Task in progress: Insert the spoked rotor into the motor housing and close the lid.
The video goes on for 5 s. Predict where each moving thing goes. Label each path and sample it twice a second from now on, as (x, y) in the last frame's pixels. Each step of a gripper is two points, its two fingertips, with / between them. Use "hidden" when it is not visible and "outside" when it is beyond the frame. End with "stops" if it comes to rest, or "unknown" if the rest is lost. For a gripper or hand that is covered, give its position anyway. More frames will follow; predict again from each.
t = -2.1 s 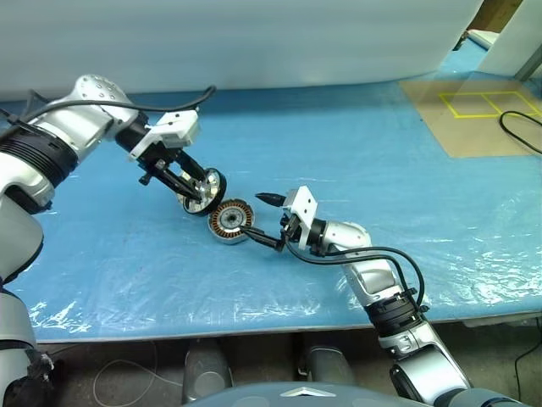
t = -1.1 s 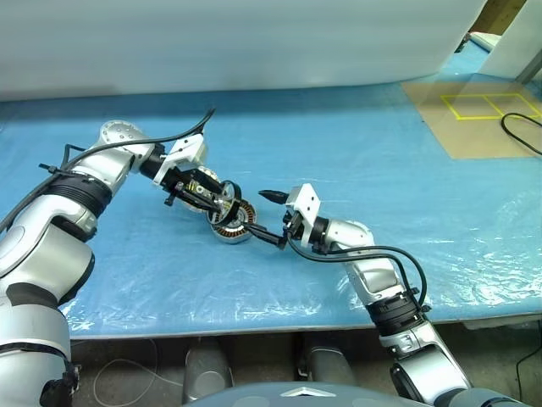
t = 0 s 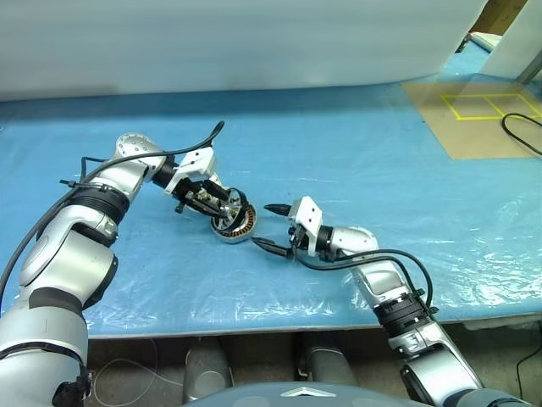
left gripper: (229, 198)/(226, 216) (227, 200)/(224, 219) (227, 199)/(224, 218) (230, 199)/(223, 224) (233, 199)/(225, 225) (239, 196)/(235, 208) (246, 195)/(245, 199) (246, 190)/(243, 194) (237, 211)/(235, 215) (244, 206)/(241, 210) (207, 165)/(207, 170)
right gripper: (252, 238)/(263, 207) (252, 238)/(263, 207) (251, 237)/(263, 206) (251, 237)/(263, 206) (251, 237)/(263, 205) (251, 237)/(263, 205) (250, 237)/(263, 205) (251, 237)/(263, 207) (252, 237)/(265, 207) (249, 237)/(263, 207) (243, 230)/(255, 197)

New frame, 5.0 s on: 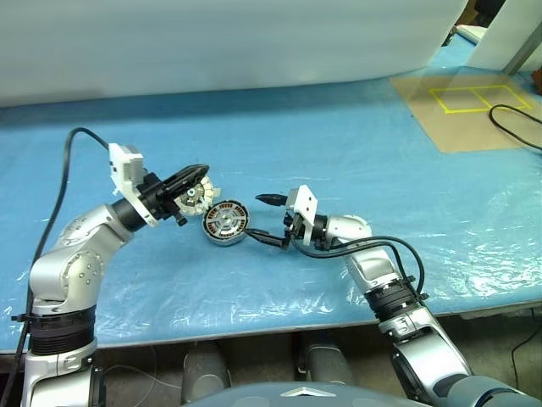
round silver lid: (192, 191) (192, 191) (198, 189) (206, 186) (224, 200) (233, 208) (232, 209) (231, 210) (230, 212) stops
left gripper: (207, 165)/(207, 170) (149, 153)/(150, 159) (164, 164)/(165, 169) (190, 172)/(191, 179) (228, 190)/(227, 196) (231, 208)/(229, 213) (219, 202)/(217, 205) (210, 203)/(208, 207) (202, 210)/(201, 213) (198, 213)/(197, 216) (193, 215)/(192, 218)
right gripper: (243, 230)/(255, 197) (245, 232)/(256, 198) (245, 232)/(256, 198) (245, 232)/(257, 198) (244, 232)/(257, 199) (246, 232)/(259, 199) (236, 223)/(250, 192) (228, 219)/(244, 189) (224, 219)/(240, 191) (218, 221)/(234, 194) (214, 219)/(228, 194)

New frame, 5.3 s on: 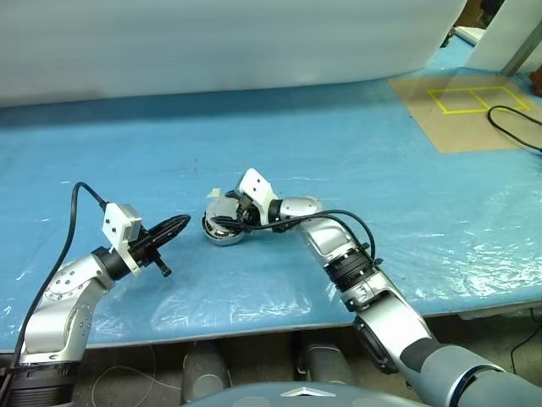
spoked rotor: (224, 220) (223, 220) (222, 224) (221, 228) (220, 231) (219, 231) (219, 232) hidden hidden hidden hidden
round motor housing with copper coils: (224, 223) (223, 224) (222, 227) (221, 230) (220, 234) (219, 234) (219, 234) (220, 244) (220, 250) stops
round silver lid: (228, 215) (227, 214) (225, 219) (223, 221) (222, 224) (223, 223) (225, 222) (222, 235) (220, 244) stops
right gripper: (212, 219)/(225, 194) (210, 218)/(225, 194) (208, 223)/(223, 198) (207, 226)/(221, 201) (204, 229)/(220, 204) (205, 228)/(221, 203) (208, 227)/(223, 202) (205, 244)/(217, 214) (203, 255)/(211, 223) (202, 258)/(211, 225) (202, 260)/(210, 228)

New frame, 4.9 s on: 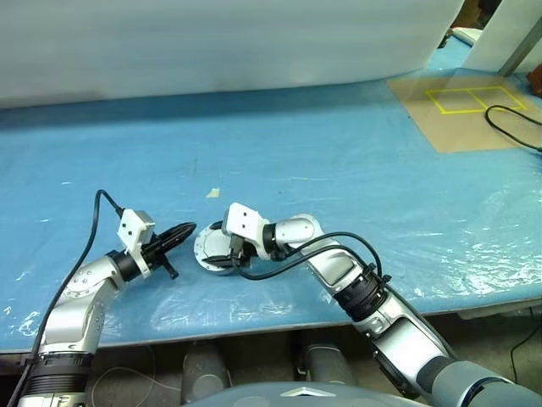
round motor housing with copper coils: (218, 252) (217, 253) (214, 254) (213, 253) (211, 252) (211, 251) (213, 251) (217, 251) (221, 252) (228, 253) (231, 255)
round silver lid: (218, 247) (217, 247) (214, 248) (213, 248) (210, 247) (210, 247) (213, 246) (217, 246) (221, 247) (228, 248) (231, 251)
left gripper: (196, 224)/(195, 227) (187, 233)/(186, 236) (176, 247)/(175, 250) (172, 248)/(171, 252) (179, 244)/(178, 247) (187, 238)/(186, 241) (196, 239)/(195, 242) (202, 240)/(201, 243) (205, 241)/(204, 244) (211, 245)/(210, 249) (214, 246)/(213, 249)
right gripper: (202, 259)/(210, 227) (200, 261)/(208, 228) (197, 261)/(206, 229) (196, 261)/(204, 229) (193, 259)/(201, 228) (193, 259)/(201, 227) (196, 259)/(204, 228) (198, 259)/(208, 227) (199, 258)/(211, 224) (204, 256)/(216, 222) (213, 253)/(226, 224)

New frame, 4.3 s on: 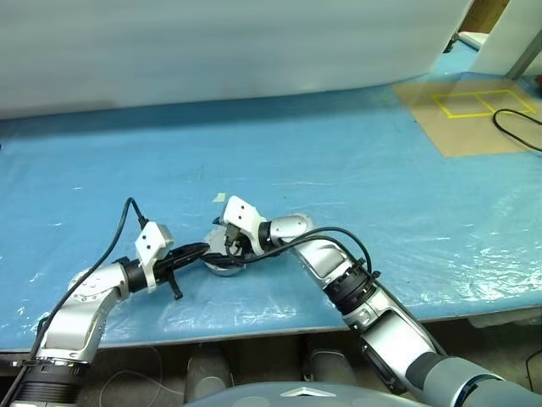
round motor housing with copper coils: (226, 253) (230, 254) (232, 255) (233, 255) (234, 254) (231, 249) (226, 230) (227, 206) (223, 187) (221, 189) (218, 192)
round silver lid: (226, 248) (230, 250) (232, 251) (233, 251) (234, 250) (230, 245) (226, 225) (226, 201) (223, 183) (221, 186) (218, 190)
left gripper: (209, 245)/(208, 248) (213, 246)/(211, 249) (215, 246)/(213, 249) (218, 246)/(216, 249) (218, 245)/(217, 248) (215, 240)/(213, 243) (207, 218)/(206, 223) (199, 203)/(197, 209) (193, 186)/(191, 196) (195, 175)/(193, 190) (206, 180)/(202, 196)
right gripper: (201, 257)/(213, 221) (210, 254)/(222, 223) (215, 245)/(229, 224) (238, 245)/(250, 242) (235, 249)/(246, 253) (239, 241)/(247, 248) (238, 220)/(244, 231) (239, 198)/(242, 212) (237, 182)/(238, 197) (235, 185)/(237, 200) (232, 188)/(234, 203)

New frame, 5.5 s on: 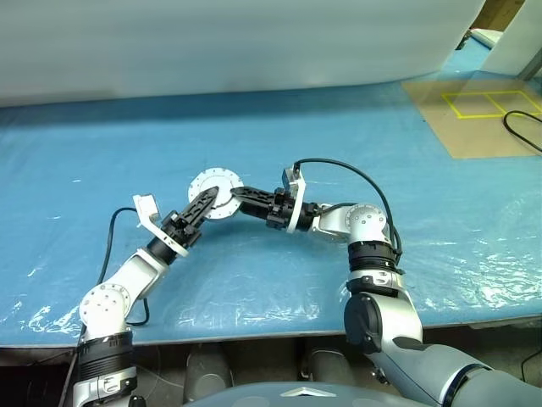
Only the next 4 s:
round motor housing with copper coils: (216, 195) (217, 192) (191, 185) (161, 184) (150, 186) (135, 192) (134, 192) stops
round silver lid: (216, 193) (217, 190) (190, 181) (160, 182) (149, 182) (134, 187) (132, 187) (130, 188) (128, 189)
left gripper: (218, 187)/(211, 203) (215, 181)/(209, 199) (187, 174)/(185, 193) (160, 174)/(161, 192) (152, 175)/(151, 192) (93, 188)/(75, 215) (135, 160)/(98, 163) (181, 192)/(150, 181) (218, 218)/(193, 196)
right gripper: (230, 191)/(233, 206) (232, 187)/(235, 202) (231, 175)/(234, 192) (228, 177)/(231, 194) (230, 178)/(233, 195) (229, 185)/(234, 200) (233, 198)/(252, 191) (240, 205)/(259, 189) (246, 213)/(264, 188)

